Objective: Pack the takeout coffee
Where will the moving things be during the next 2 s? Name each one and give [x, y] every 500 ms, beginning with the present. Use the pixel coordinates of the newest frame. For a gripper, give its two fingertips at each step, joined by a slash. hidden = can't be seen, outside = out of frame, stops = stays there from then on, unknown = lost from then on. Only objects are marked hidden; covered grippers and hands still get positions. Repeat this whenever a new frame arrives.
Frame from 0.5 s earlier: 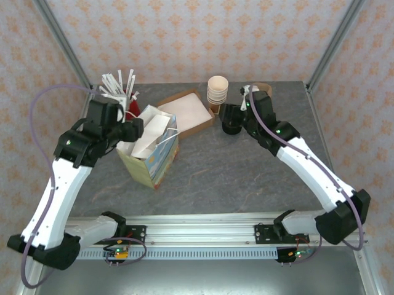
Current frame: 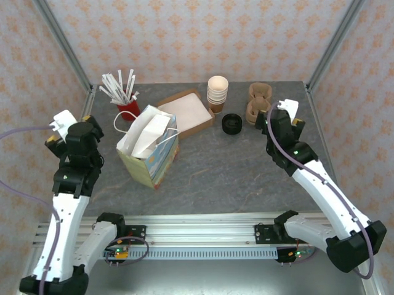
robot's left gripper: [56, 136]/[84, 120] [87, 161]/[107, 148] [106, 143]/[127, 136] [112, 138]/[133, 133] [117, 139]/[138, 136]
robot's right gripper: [267, 113]/[293, 120] [272, 136]/[295, 142] [264, 133]/[286, 138] [268, 135]/[289, 140] [267, 135]/[288, 140]

